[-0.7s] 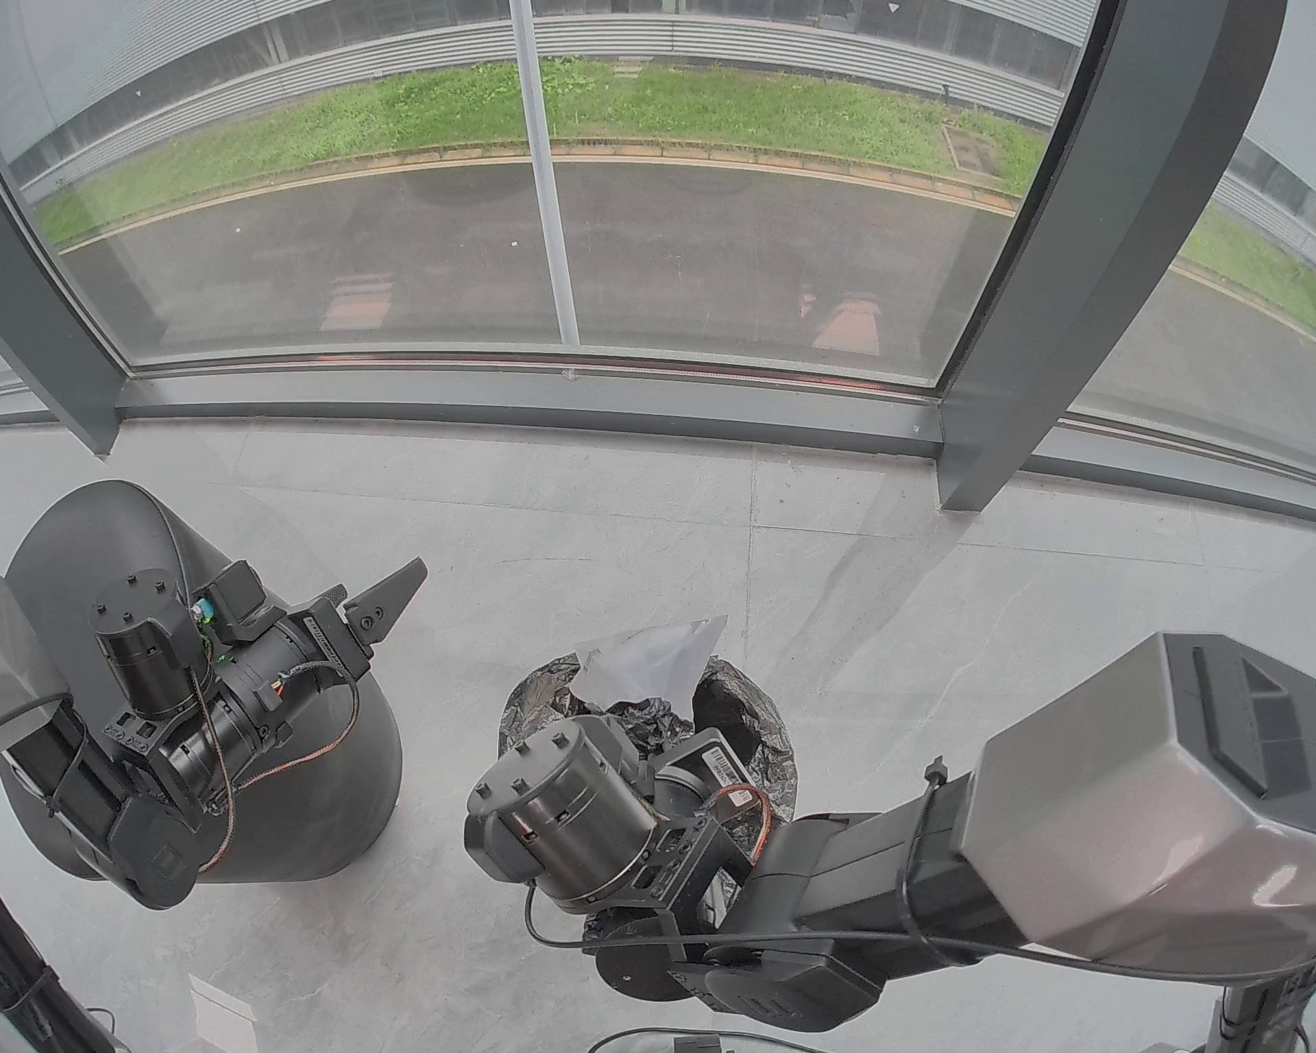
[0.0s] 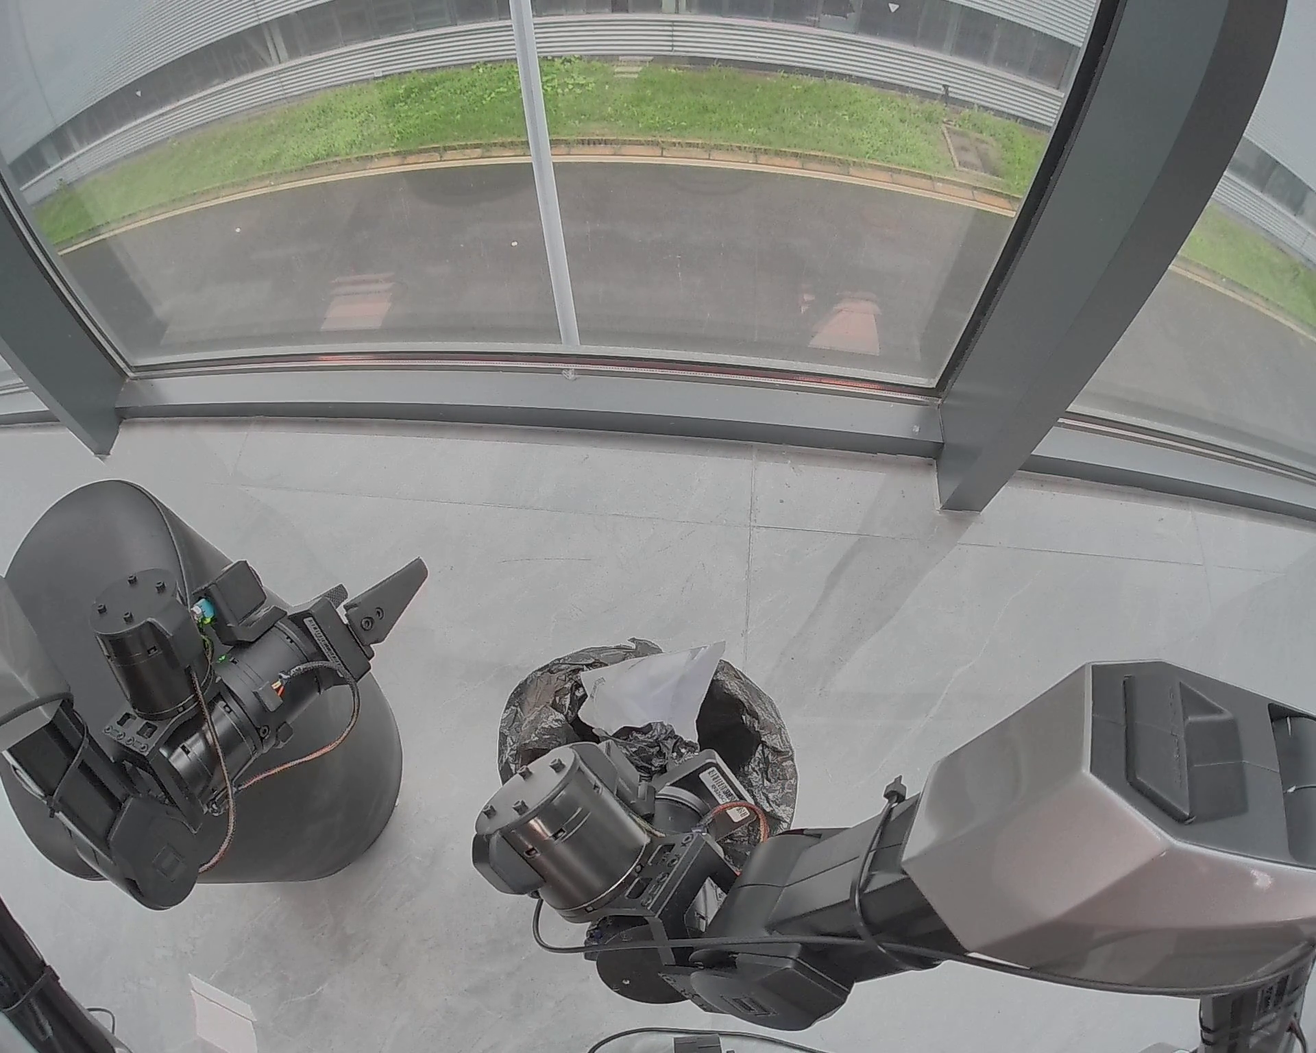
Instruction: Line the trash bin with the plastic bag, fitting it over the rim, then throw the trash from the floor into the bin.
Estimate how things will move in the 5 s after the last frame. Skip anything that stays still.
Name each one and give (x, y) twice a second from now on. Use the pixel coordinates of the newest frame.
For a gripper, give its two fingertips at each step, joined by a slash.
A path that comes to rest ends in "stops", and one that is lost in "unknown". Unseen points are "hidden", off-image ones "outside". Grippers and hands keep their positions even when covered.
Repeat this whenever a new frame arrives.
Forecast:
white paper sheet: (650, 693) hidden hidden hidden hidden hidden hidden (664, 738) stops
robot's left gripper: (351, 602)/(425, 579) (351, 603)/(425, 580) (351, 603)/(425, 580) (353, 608)/(427, 586) (354, 609)/(428, 588) (353, 603)/(428, 582) (361, 604)/(437, 584) (337, 566)/(439, 570) (135, 546)/(261, 566) (24, 677)/(132, 727) outside/(21, 841)
robot's right gripper: (656, 768)/(664, 763) (606, 774)/(705, 723) (577, 749)/(694, 701) (615, 742)/(720, 700) (601, 746)/(699, 711) (601, 733)/(697, 706) (579, 670)/(694, 637) (678, 624)/(822, 561) (955, 550)/(1091, 513) (1209, 522)/(1312, 524) outside

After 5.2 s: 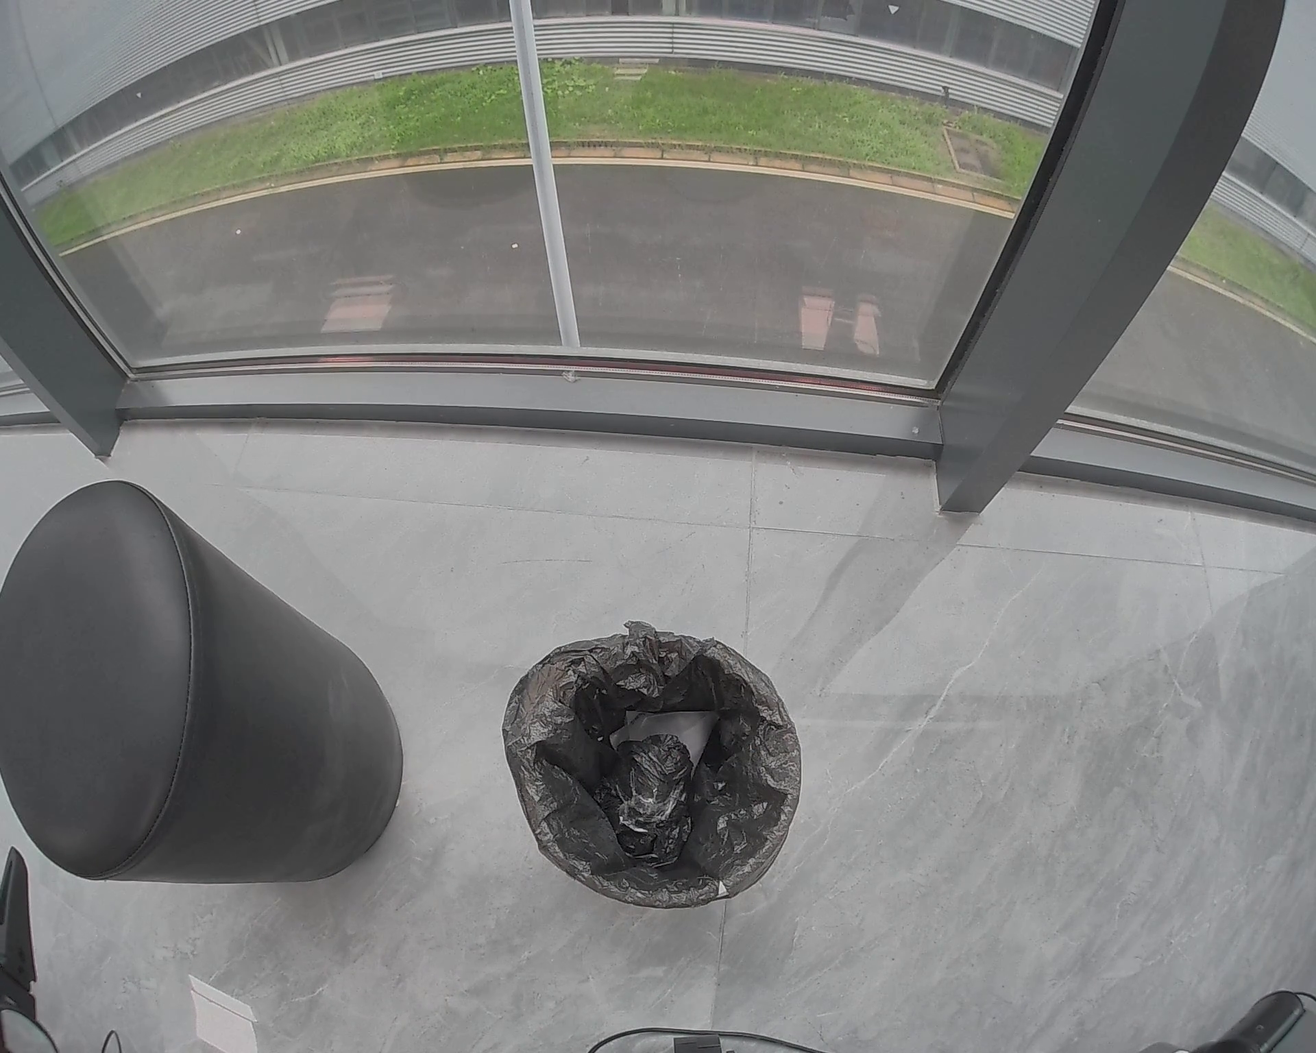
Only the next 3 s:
robot's left gripper: outside/(25, 855) outside/(35, 868) outside/(47, 887) (1, 876)/(86, 895) (67, 897)/(165, 952) (55, 894)/(144, 934) (55, 894)/(144, 934)
robot's right gripper: outside outside outside outside (1298, 829)/outside (1275, 848)/outside (1250, 874)/outside

